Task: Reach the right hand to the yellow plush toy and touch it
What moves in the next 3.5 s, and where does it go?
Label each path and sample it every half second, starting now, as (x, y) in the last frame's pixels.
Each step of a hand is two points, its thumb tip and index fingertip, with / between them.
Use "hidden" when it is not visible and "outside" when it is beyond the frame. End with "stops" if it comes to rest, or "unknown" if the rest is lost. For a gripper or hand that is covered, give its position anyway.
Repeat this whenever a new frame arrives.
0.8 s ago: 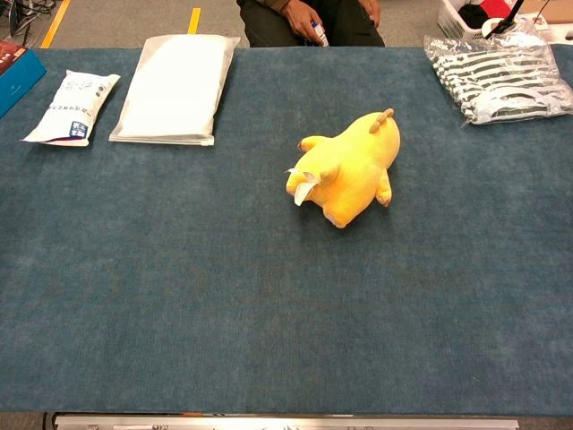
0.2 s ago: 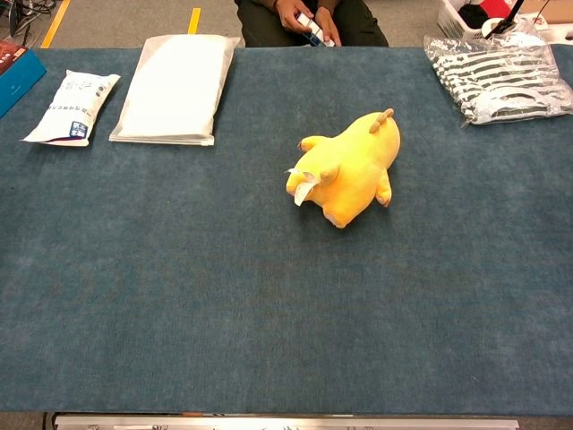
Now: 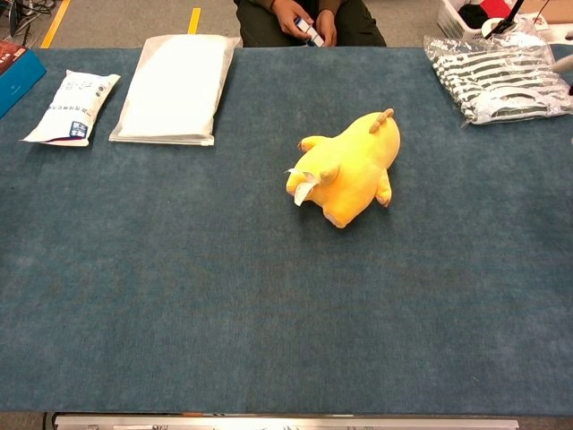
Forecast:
silver robot hand: (571, 148)/(552, 68) (462, 160)/(424, 89) (421, 169)/(384, 103) (399, 172)/(364, 109) (399, 173)/(365, 109) (410, 174)/(377, 109) (451, 140)/(424, 60) outside

